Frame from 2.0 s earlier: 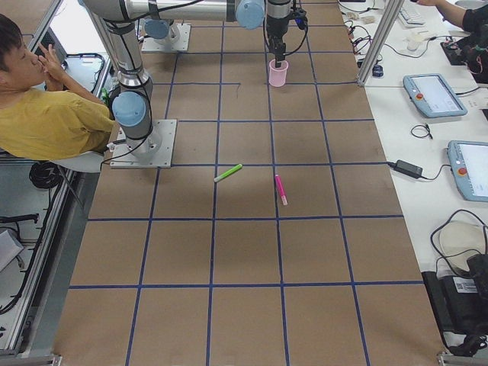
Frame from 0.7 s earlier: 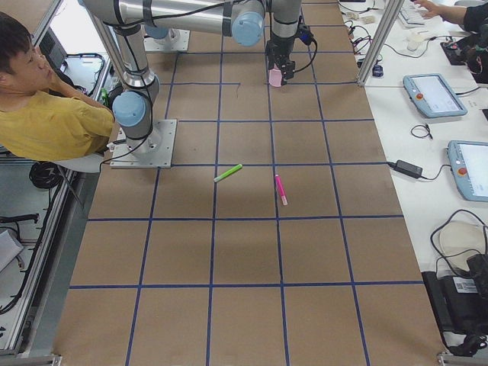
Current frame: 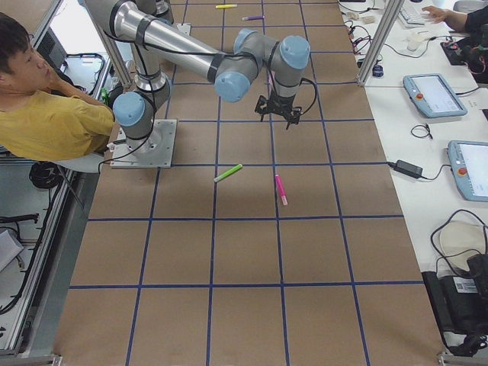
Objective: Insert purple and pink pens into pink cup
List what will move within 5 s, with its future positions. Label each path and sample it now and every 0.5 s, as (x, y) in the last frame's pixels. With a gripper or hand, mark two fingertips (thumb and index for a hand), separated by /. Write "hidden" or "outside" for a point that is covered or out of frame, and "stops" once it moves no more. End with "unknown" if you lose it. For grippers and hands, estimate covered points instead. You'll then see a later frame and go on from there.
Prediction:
pink pen: (281, 190) (281, 190) (281, 190) (281, 190) (281, 190) (283, 189) (285, 188) (284, 164) (279, 118) (272, 72) (268, 48)
purple pen: (253, 18) (253, 18) (253, 18) (253, 18) (253, 18) (253, 18) (253, 18) (253, 18) (253, 18) (254, 14) (253, 7)
hand of person in yellow on the left: outside outside outside (40, 61)/(35, 39) (41, 61)/(36, 42) (42, 60)/(37, 44) (43, 59)/(39, 44) (36, 61)/(37, 48) (34, 70)/(38, 60) (34, 68)/(35, 55) (41, 65)/(40, 50)
hand of person in yellow on the right: outside outside outside (44, 76)/(46, 63) (44, 77)/(46, 64) (44, 78)/(46, 64) (44, 79)/(46, 65) (38, 71)/(36, 54) outside outside (42, 79)/(46, 70)
robot's left gripper: outside outside outside outside (256, 8)/(260, 13) (255, 13)/(258, 18) (256, 16)/(259, 20) (257, 18)/(259, 21) (257, 20)/(258, 21) (258, 16)/(259, 17) (258, 8)/(259, 9)
robot's right gripper: (263, 120)/(286, 127) (276, 158)/(298, 154) (279, 177)/(297, 169) (273, 181)/(289, 175) (271, 185)/(284, 180) (275, 184)/(279, 183) (279, 181)/(282, 180) (278, 158)/(282, 157) (275, 115)/(279, 114) (269, 61)/(273, 61) (272, 31)/(276, 32)

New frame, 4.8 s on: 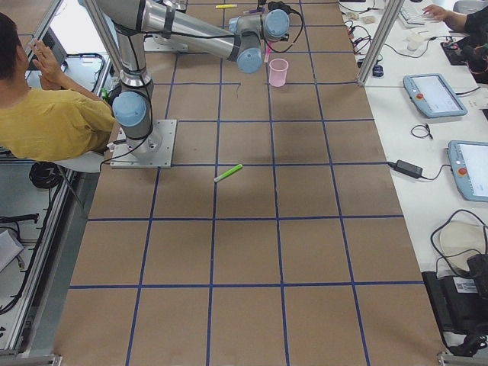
pink pen: (268, 48) hidden hidden hidden hidden hidden (277, 69) stops
green-handled reacher tool: (104, 96) (104, 96) hidden hidden hidden hidden hidden hidden (111, 90) (111, 89) (98, 76)
hand of person in yellow on the left: (34, 61)/(31, 44) (51, 69)/(51, 57) (48, 75)/(51, 64) (43, 81)/(49, 69) (54, 71)/(59, 62) outside outside outside outside outside outside
hand of person in yellow on the right: (40, 79)/(41, 69) (45, 81)/(52, 71) (71, 88)/(73, 81) (100, 97)/(96, 91) (100, 96)/(95, 91) (102, 96)/(98, 91) (104, 95)/(101, 91) (106, 96)/(107, 91) (107, 98)/(111, 91) (107, 96)/(111, 90) (105, 94)/(109, 87)
robot's left gripper: (258, 12)/(259, 13) (258, 2)/(258, 4) outside outside outside outside outside outside outside outside (286, 3)/(286, 4)
robot's right gripper: (269, 38)/(273, 39) (274, 33)/(278, 34) (281, 43)/(284, 43) (280, 43)/(288, 45) (280, 53)/(297, 59) (269, 71)/(287, 78) (273, 57)/(284, 69) (275, 49)/(280, 63) (272, 47)/(277, 61) stops

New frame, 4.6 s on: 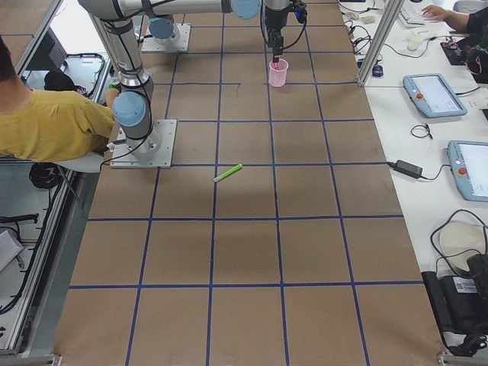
purple pen: hidden hidden hidden (291, 47) (290, 56) (286, 62) (282, 68) stops
green-handled reacher tool: (111, 88) (92, 71) (73, 54) (46, 43) (5, 46) (5, 40) (6, 34) (12, 38) (17, 43) (18, 44) (18, 46)
hand of person in yellow on the left: outside outside outside outside (10, 48)/(7, 45) (14, 43)/(14, 38) (18, 38)/(20, 32) (31, 44)/(34, 38) (41, 51)/(46, 46) stops
hand of person in yellow on the right: (107, 96)/(111, 89) (104, 92)/(109, 86) (101, 89)/(106, 83) (85, 85)/(91, 80) (42, 82)/(51, 79) outside outside outside outside outside outside
robot's left gripper: outside (290, 9)/(290, 10) (295, 28)/(295, 29) (296, 43)/(297, 44) (295, 52)/(295, 53) (290, 55)/(290, 56) (289, 50)/(290, 56) (286, 40)/(288, 49) (275, 14)/(276, 24) outside outside

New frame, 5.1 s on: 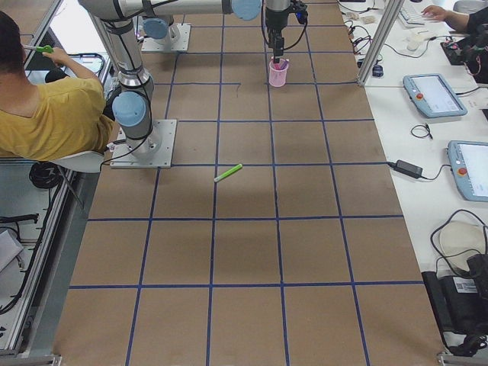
green-handled reacher tool: (18, 47) (18, 47) (17, 47) (15, 47) (14, 47) (14, 47) (14, 47) (7, 41) (2, 45) hidden hidden
hand of person in yellow on the left: (43, 54)/(47, 49) (42, 54)/(46, 49) (41, 54)/(45, 49) (40, 56)/(44, 50) (40, 57)/(44, 52) (40, 57)/(44, 51) (40, 57)/(45, 51) (25, 41)/(30, 48) (4, 35)/(7, 45) outside outside
robot's right gripper: (272, 49)/(276, 63) (272, 49)/(276, 63) (272, 49)/(276, 63) (272, 49)/(276, 63) (273, 41)/(276, 57) (279, 37)/(276, 51) (280, 41)/(273, 53) (276, 48)/(271, 58) (274, 53)/(270, 60) (272, 55)/(270, 60) (272, 56)/(270, 59)

